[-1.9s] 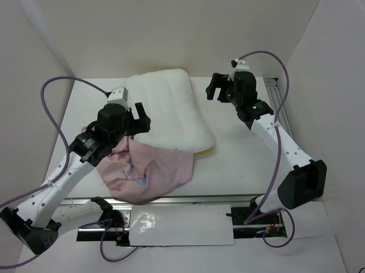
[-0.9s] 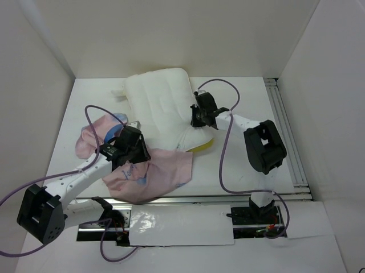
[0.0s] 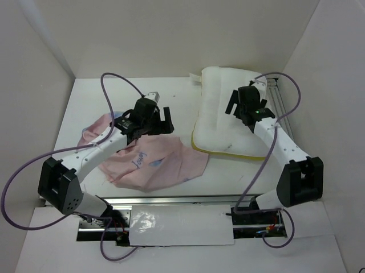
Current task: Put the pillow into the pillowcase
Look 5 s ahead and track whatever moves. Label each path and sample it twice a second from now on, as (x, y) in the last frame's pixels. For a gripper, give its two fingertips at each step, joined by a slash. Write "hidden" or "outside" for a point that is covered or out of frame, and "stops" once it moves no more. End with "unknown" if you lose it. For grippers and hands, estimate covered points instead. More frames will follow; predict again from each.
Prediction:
pink printed pillowcase: (143, 155) (145, 156) (145, 156) (140, 142) (136, 110) (124, 90) (140, 113) (136, 134) (132, 151) (133, 149) (134, 140)
robot's left gripper: (155, 129)/(172, 128) (111, 133)/(128, 124) (113, 135)/(128, 128) (118, 128)/(118, 128) (64, 85)/(64, 85) (10, 68)/(10, 68) (68, 102)/(68, 102) (59, 121)/(71, 105) (121, 119)/(138, 113) (146, 136)/(161, 136) (149, 120)/(149, 120)
robot's right gripper: (233, 109)/(251, 116) (177, 132)/(194, 125) (168, 141)/(183, 136) (176, 133)/(176, 133) (200, 71)/(200, 71) (226, 37)/(226, 37) (176, 64)/(178, 63) (167, 83)/(183, 74) (162, 126)/(176, 117) (175, 134)/(177, 134) (176, 113)/(176, 113)

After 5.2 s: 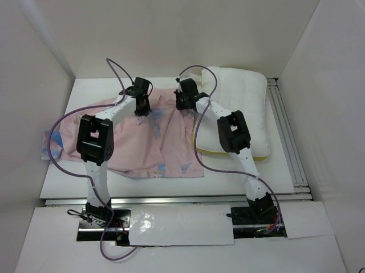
white pillow with yellow trim: (232, 113) (232, 113) (230, 114) (241, 127) (263, 146) (262, 144) (230, 143) (218, 146) (205, 149) (202, 149) (206, 146)
robot's left gripper: (146, 115)/(146, 115) (152, 109)/(152, 109) (153, 109)/(153, 109) (153, 109)/(153, 109) (153, 109)/(153, 109) (154, 105)/(154, 105) (155, 107)/(155, 107) (150, 104)/(150, 104) (150, 107)/(150, 107) (148, 109)/(148, 109) (152, 107)/(152, 107)
robot's right gripper: (177, 107)/(177, 107) (178, 95)/(195, 92) (204, 103)/(220, 103) (227, 131)/(246, 134) (235, 93)/(253, 99) (234, 106)/(234, 106) (191, 110)/(191, 110) (178, 119)/(178, 119) (160, 129)/(160, 129) (161, 129)/(161, 128) (166, 123)/(166, 122)

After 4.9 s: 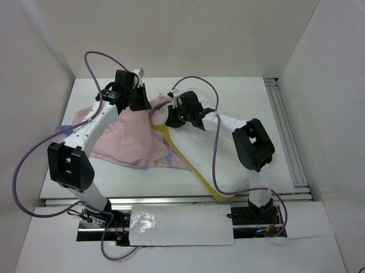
white pillow with yellow trim: (206, 146) (204, 146) (204, 146) (204, 146) (203, 148) (198, 158) (198, 157) (199, 151) stops
pink printed pillowcase: (128, 134) (131, 136) (131, 139) (130, 139) (129, 140) (127, 143) (130, 141) (138, 133) stops
robot's left gripper: (151, 107)/(151, 107) (161, 104)/(161, 104) (157, 101)/(157, 101) (156, 102)/(156, 102) (154, 97)/(154, 97) (160, 96)/(160, 96) (163, 104)/(163, 104) (155, 134)/(168, 134) (141, 135)/(159, 133) (137, 173)/(154, 169) (147, 167)/(154, 163)
robot's right gripper: (166, 124)/(167, 124) (158, 119)/(158, 119) (166, 120)/(178, 112) (184, 94)/(197, 91) (188, 106)/(188, 106) (164, 114)/(164, 114) (159, 114)/(159, 114) (177, 98)/(179, 98) (192, 104)/(206, 105) (184, 137)/(200, 129) (180, 162)/(192, 149)

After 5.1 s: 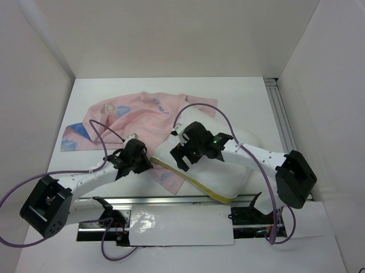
white pillow with yellow trim: (200, 150) (200, 149) (195, 145) (185, 140) (184, 141) (184, 141) (183, 141) (179, 143) (183, 147) (188, 150) (190, 154)
pink printed pillowcase: (139, 131) (138, 130) (132, 133) (124, 140) (125, 141) (125, 141) (124, 141) (122, 142) (133, 134) (145, 126) (146, 136)
robot's left gripper: (150, 166)/(152, 165) (151, 166)/(151, 166) (168, 165)/(168, 165) (180, 170)/(182, 171) (167, 151)/(187, 152) (144, 104)/(162, 102) (144, 102)/(150, 102) (148, 100)/(148, 100) (167, 92)/(167, 92) (187, 104)/(187, 104) (178, 99)/(178, 99)
robot's right gripper: (179, 166)/(191, 153) (180, 160)/(182, 157) (172, 139)/(172, 139) (166, 138)/(168, 137) (186, 121)/(203, 117) (189, 106)/(204, 100) (181, 109)/(192, 102) (174, 114)/(174, 114) (174, 109)/(174, 109) (182, 107)/(183, 107) (194, 117)/(209, 109)

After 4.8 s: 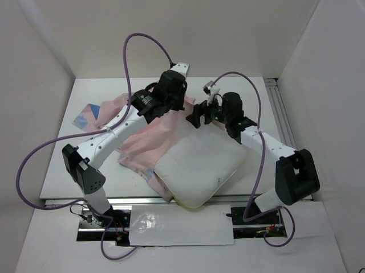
white pillow with yellow trim: (190, 154) (189, 155) (186, 153) (183, 150) (183, 147) (184, 145) (184, 143) (184, 143) (184, 143) (180, 135) (176, 124)
pink printed pillowcase: (146, 136) (146, 136) (145, 135) (144, 131) (147, 127) (150, 123) (152, 121) (152, 121) (152, 121) (150, 119) (148, 116)
robot's left gripper: (181, 101)/(181, 101) (178, 100)/(178, 100) (179, 101)/(179, 101) (191, 103)/(191, 103) (198, 109)/(198, 109) (191, 115)/(200, 118) (165, 127)/(182, 128) (139, 176)/(156, 172) (149, 172)/(155, 170) (155, 167)/(155, 167) (175, 162)/(175, 162)
robot's right gripper: (187, 117)/(199, 108) (193, 133)/(206, 124) (193, 131)/(193, 131) (182, 118)/(182, 118) (178, 111)/(178, 111) (193, 110)/(205, 109) (205, 121)/(222, 122) (171, 164)/(185, 149) (171, 185)/(182, 168) (176, 165)/(176, 165) (162, 124)/(162, 124)

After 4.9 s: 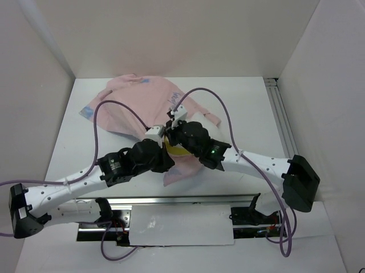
white pillow with yellow trim: (176, 125) (173, 123) (172, 123) (172, 123) (172, 123) (173, 121) (166, 119) (161, 124) (158, 128) (156, 132) (156, 134)
pink printed pillowcase: (149, 115) (141, 119) (140, 119) (140, 119) (140, 119) (140, 118) (137, 118) (140, 120) (136, 125) (136, 132) (137, 134)
robot's left gripper: (175, 163)/(175, 163) (181, 176)/(191, 181) (177, 132)/(197, 135) (178, 98)/(195, 103) (176, 101)/(191, 108) (184, 100)/(184, 100) (181, 82)/(181, 82) (195, 92)/(195, 92) (197, 103)/(197, 103) (182, 106)/(198, 112) (193, 129)/(209, 139)
robot's right gripper: (164, 127)/(164, 127) (170, 145)/(184, 136) (199, 123)/(217, 120) (214, 118)/(229, 124) (212, 116)/(227, 123) (207, 109)/(220, 115) (200, 108)/(200, 108) (185, 102)/(185, 102) (185, 103)/(186, 102) (200, 117)/(216, 119) (218, 124)/(233, 129)

